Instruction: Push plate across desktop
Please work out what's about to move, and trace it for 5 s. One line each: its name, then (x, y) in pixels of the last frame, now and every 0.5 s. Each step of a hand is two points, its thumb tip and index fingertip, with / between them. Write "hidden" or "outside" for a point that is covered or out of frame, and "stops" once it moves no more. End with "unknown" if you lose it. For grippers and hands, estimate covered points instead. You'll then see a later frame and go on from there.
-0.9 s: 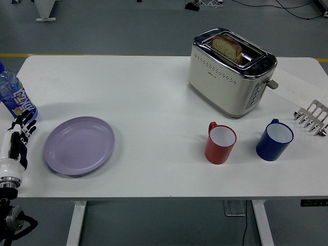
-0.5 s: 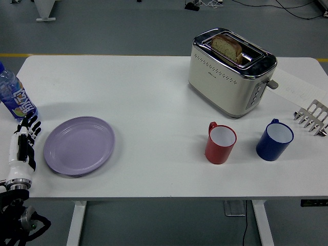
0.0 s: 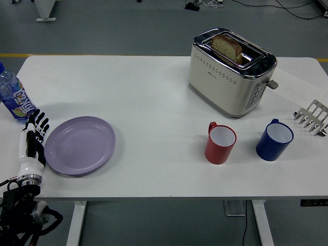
purple plate: (80, 146) (86, 143) (92, 140) (102, 137) (112, 138) (124, 139) (137, 143) (149, 148) (158, 152) (164, 156) (166, 157)
black and white robot hand: (30, 121)/(38, 109) (36, 115)/(44, 106) (43, 112)/(52, 104) (56, 111)/(65, 104) (68, 111)/(78, 104) (82, 111)/(91, 104) (97, 112)/(107, 106) (110, 114)/(121, 108) (119, 116)/(130, 110) (126, 118)/(137, 112) (127, 118)/(139, 112)

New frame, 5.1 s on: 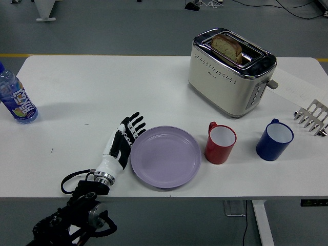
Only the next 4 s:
black and white robot hand: (127, 118)/(139, 112) (113, 104)/(126, 100) (80, 93)/(95, 90) (39, 90)/(56, 88) (9, 92)/(25, 89) (0, 97)/(14, 94) (0, 103)/(12, 99) (0, 106)/(8, 102) (0, 108)/(9, 104)

